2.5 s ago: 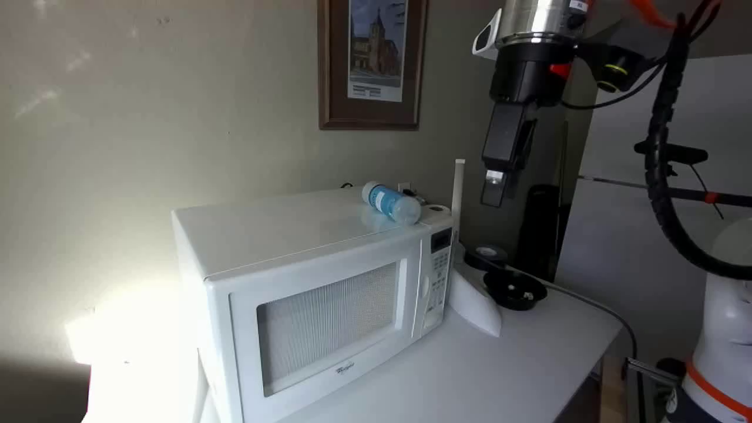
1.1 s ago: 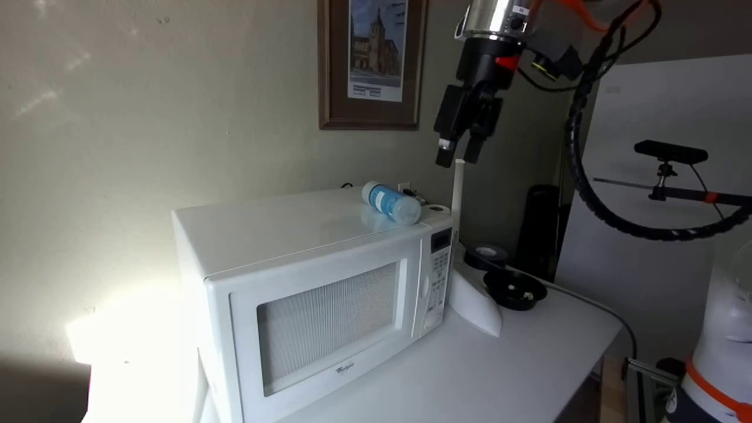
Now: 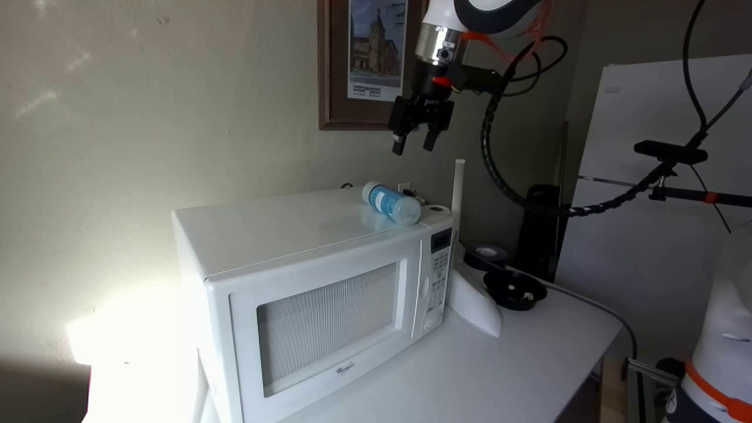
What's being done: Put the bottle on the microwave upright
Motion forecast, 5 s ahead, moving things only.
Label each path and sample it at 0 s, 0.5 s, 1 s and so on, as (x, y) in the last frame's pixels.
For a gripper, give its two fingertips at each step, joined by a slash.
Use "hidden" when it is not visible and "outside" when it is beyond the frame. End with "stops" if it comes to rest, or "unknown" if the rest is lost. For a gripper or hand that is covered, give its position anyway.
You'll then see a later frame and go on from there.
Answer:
soap bottle with blue label: (389, 202) (389, 202) (389, 202) (389, 202) (389, 202) (389, 202) (390, 203) (391, 203) (387, 199) (369, 177) (347, 159)
gripper: (426, 150)/(398, 154) (426, 149)/(398, 153) (426, 149)/(398, 153) (418, 149)/(390, 152) (400, 164)/(373, 167) (390, 180)/(363, 182) (393, 188)/(364, 190) (391, 195)/(370, 197) (388, 192)/(370, 193) (368, 166)/(351, 167) (346, 143)/(331, 143)

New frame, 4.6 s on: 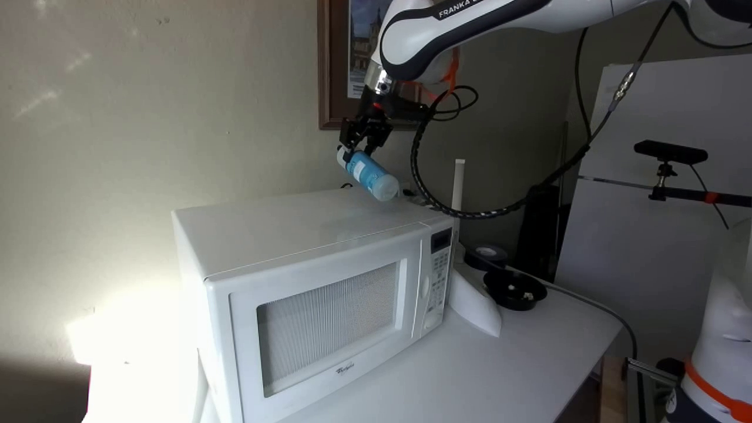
soap bottle with blue label: (365, 172) (346, 158) (341, 155) (346, 157) (342, 154) (346, 154) (348, 159) (346, 164) (342, 167) (340, 172) (341, 175)
gripper: (364, 160)/(347, 161) (343, 142)/(328, 142) (339, 140)/(325, 141) (345, 142)/(332, 142) (340, 138)/(327, 139) (342, 138)/(332, 139) (344, 143)/(337, 142) (342, 147)/(335, 148) (338, 149)/(332, 151) (337, 152)/(331, 155) (339, 155)/(332, 158)

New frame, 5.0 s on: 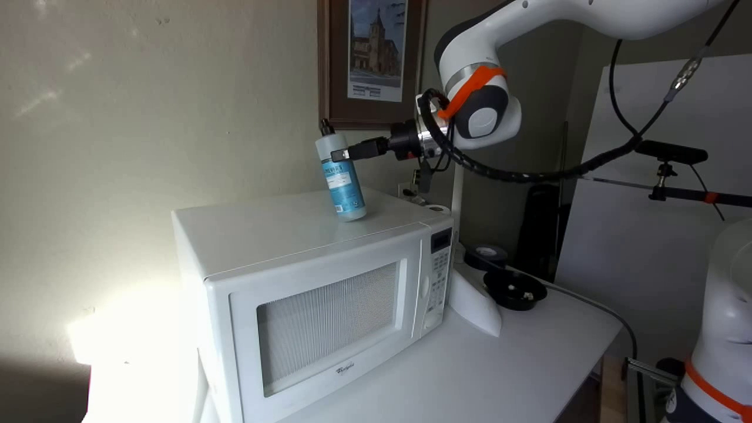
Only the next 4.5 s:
soap bottle with blue label: (341, 175) (341, 175) (343, 175) (353, 176) (358, 176) stops
gripper: (339, 155)/(332, 158) (340, 155)/(333, 158) (344, 154)/(337, 158) (352, 150)/(342, 156) (359, 142)/(350, 150) (364, 136)/(358, 144) (372, 133)/(366, 140) (387, 122)/(384, 124) (399, 107)/(399, 106) (400, 106)/(399, 103)

